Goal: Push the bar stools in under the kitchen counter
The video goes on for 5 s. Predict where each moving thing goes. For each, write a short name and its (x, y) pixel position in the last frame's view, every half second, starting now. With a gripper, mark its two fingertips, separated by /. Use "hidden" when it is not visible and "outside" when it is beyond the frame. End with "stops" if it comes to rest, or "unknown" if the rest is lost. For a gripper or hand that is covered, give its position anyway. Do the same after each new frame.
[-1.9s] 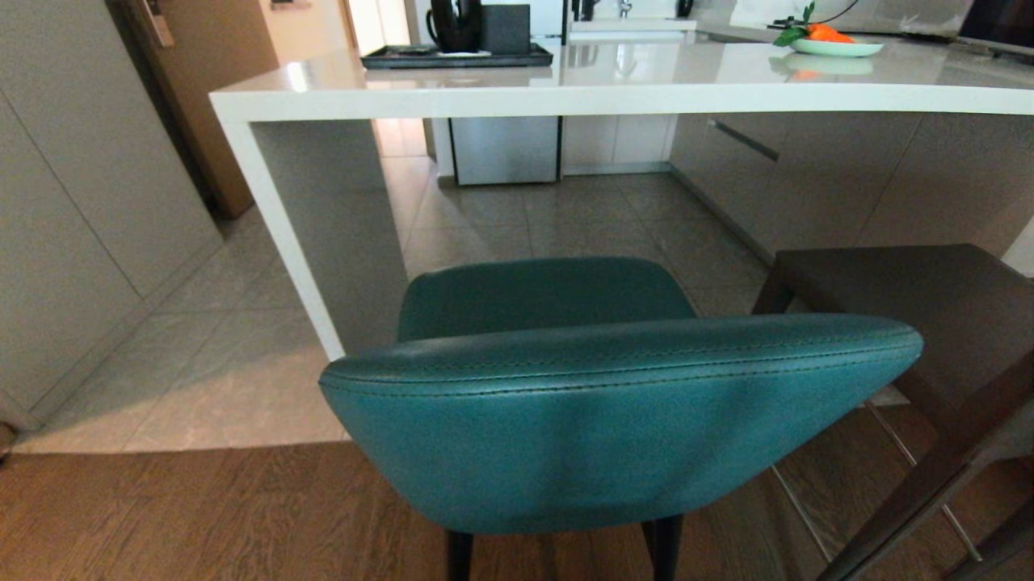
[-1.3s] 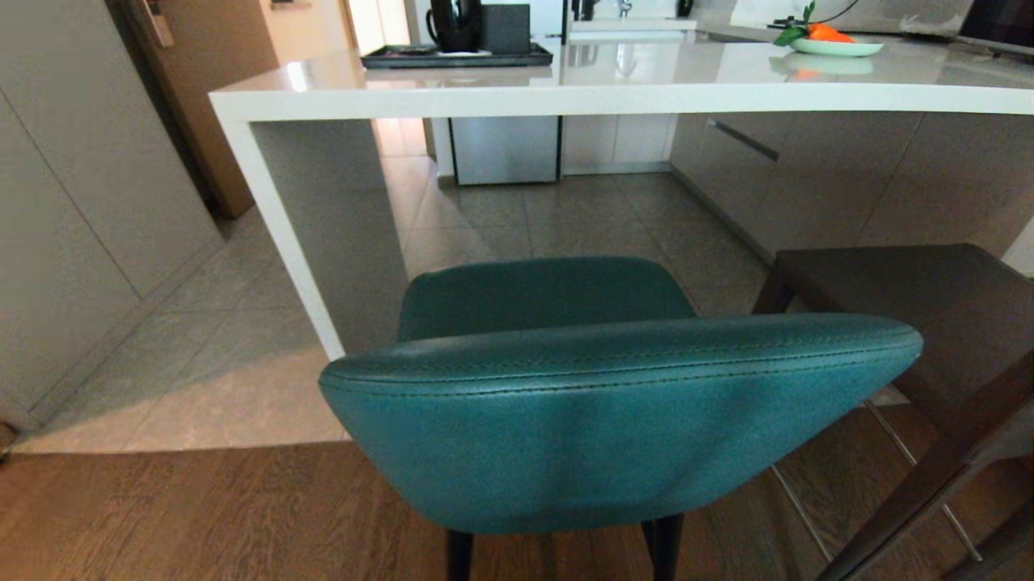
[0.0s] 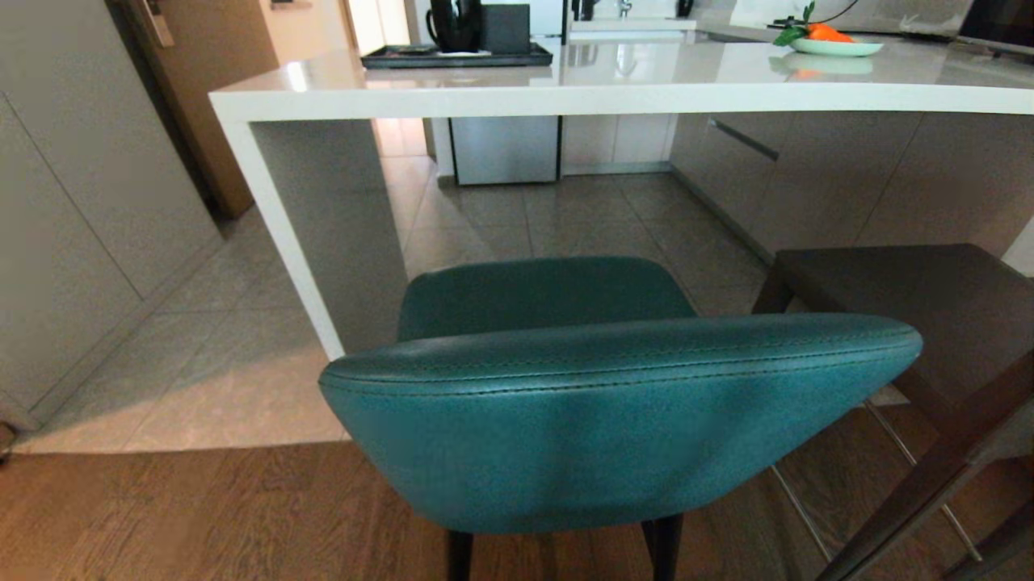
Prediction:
dark gray bar stool: (956, 412) (956, 412) (953, 413) (943, 416) (933, 418) (926, 420) (926, 420) (906, 424) (871, 426) (834, 428) (790, 429)

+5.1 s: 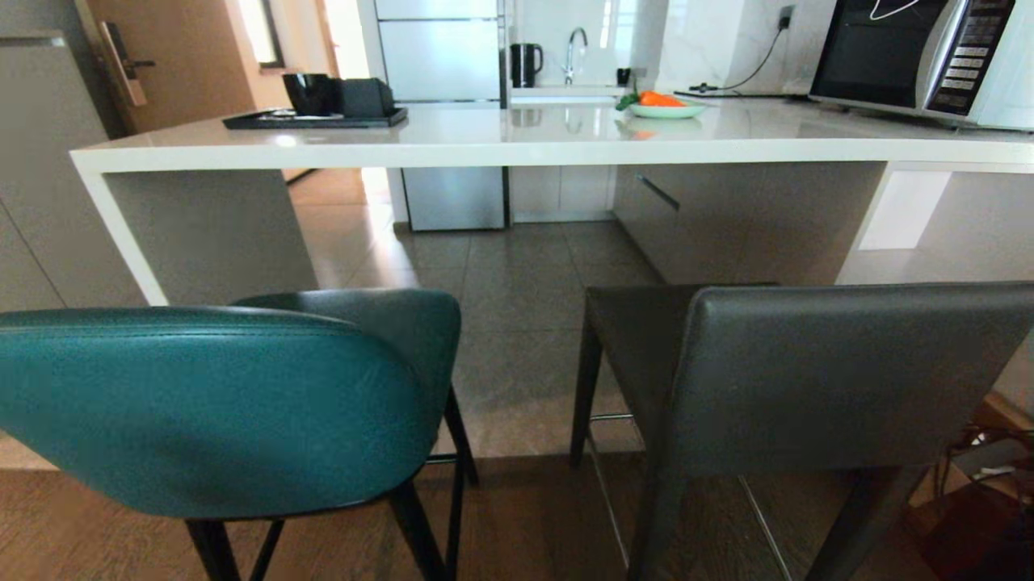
dark gray bar stool: (782, 429) (726, 433) (656, 436) (573, 439) (524, 439) stops

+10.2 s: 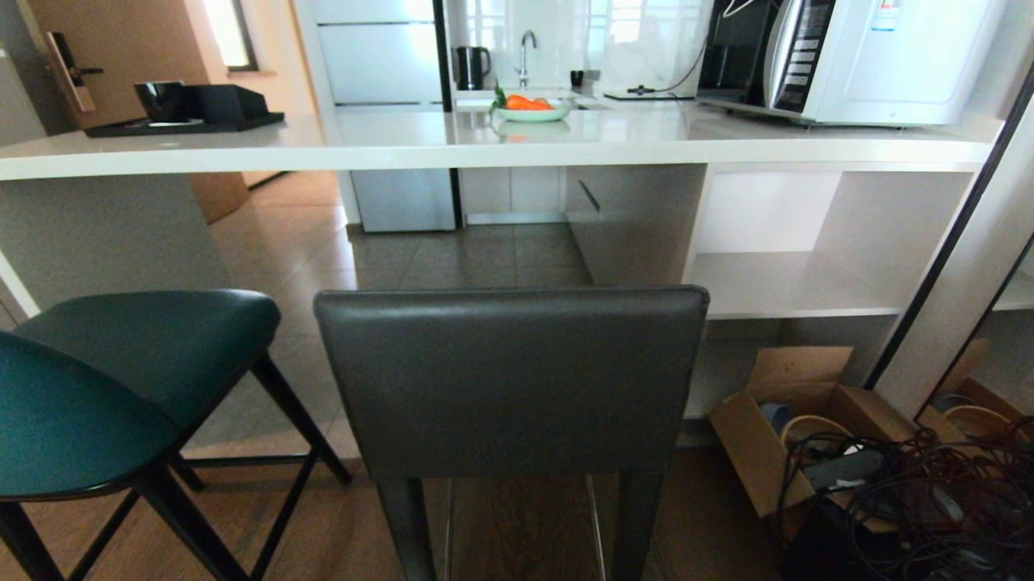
robot's left gripper: outside (66, 435)/(69, 436) (236, 399)/(239, 400) (280, 360)/(282, 360) (333, 370)/(335, 371) (363, 358)/(365, 358) (371, 361)/(373, 362) (367, 369)/(369, 369) (366, 367)/(369, 367) (365, 374)/(368, 374) (372, 423)/(375, 424)
robot's right gripper: outside outside (889, 399)/(891, 399) (771, 360)/(774, 360) (735, 362)/(737, 362) (699, 358)/(702, 357) (688, 363)/(690, 362) (689, 363)/(692, 363) (688, 359)/(690, 359) (689, 370)/(691, 369) (711, 378)/(714, 378)

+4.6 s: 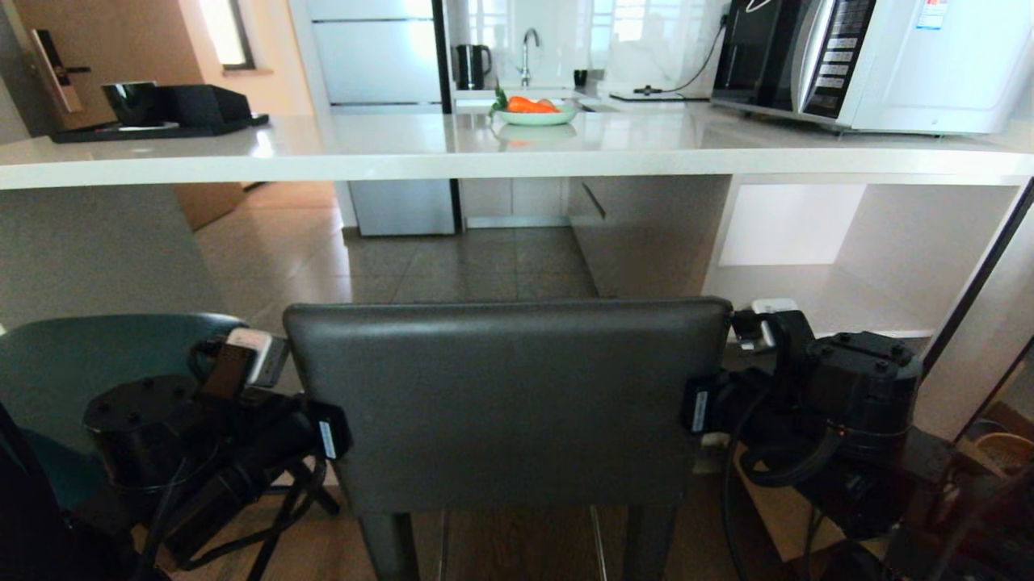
dark gray bar stool: (512, 457) (530, 457) (544, 449) (537, 463) (520, 470) stops
robot's left gripper: (364, 378)/(367, 378) (376, 428)/(378, 429) (395, 456)/(398, 457) (368, 414)/(371, 415) (347, 418)/(349, 418) (310, 408)/(313, 409) (279, 422)/(281, 423) (269, 412)/(269, 414) (297, 452)/(297, 455) (283, 435)/(282, 455) (282, 427)/(283, 487)
robot's right gripper: (692, 374)/(694, 374) (711, 375)/(713, 375) (706, 385)/(708, 384) (721, 414)/(724, 413) (738, 408)/(741, 407) (798, 423)/(801, 422) (850, 398)/(852, 397) (793, 385)/(793, 385) (816, 409)/(816, 408) (773, 402)/(772, 401) (762, 407)/(761, 406)

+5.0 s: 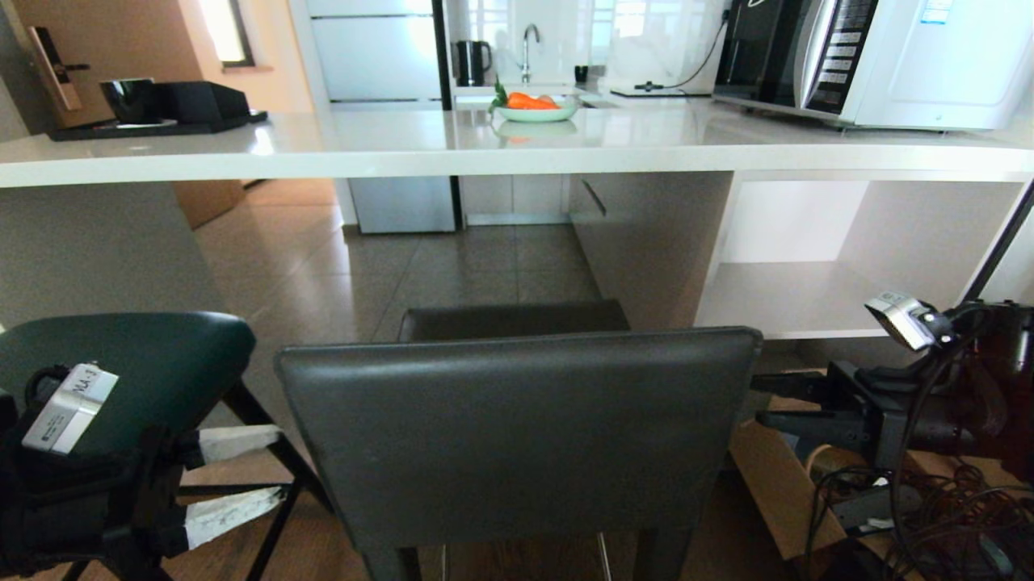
dark gray bar stool: (520, 470) (519, 471) (518, 472) (517, 473) (514, 467) (511, 462) (509, 456) (516, 452) (528, 445) (534, 437) (535, 434)
robot's left gripper: (282, 427)/(283, 487) (320, 418)/(319, 483) (359, 404)/(353, 476) (386, 385)/(379, 457) (396, 393)/(387, 466) (398, 388)/(390, 461) (417, 414)/(407, 496) (426, 412)/(418, 490) (447, 378)/(443, 451) (437, 341)/(437, 402) (441, 360)/(442, 418)
robot's right gripper: (762, 407)/(761, 406) (740, 430)/(739, 428) (711, 436)/(710, 434) (669, 448)/(668, 446) (659, 450)/(657, 448) (659, 446)/(658, 444) (628, 385)/(626, 383) (632, 388)/(632, 386) (650, 380)/(649, 379) stops

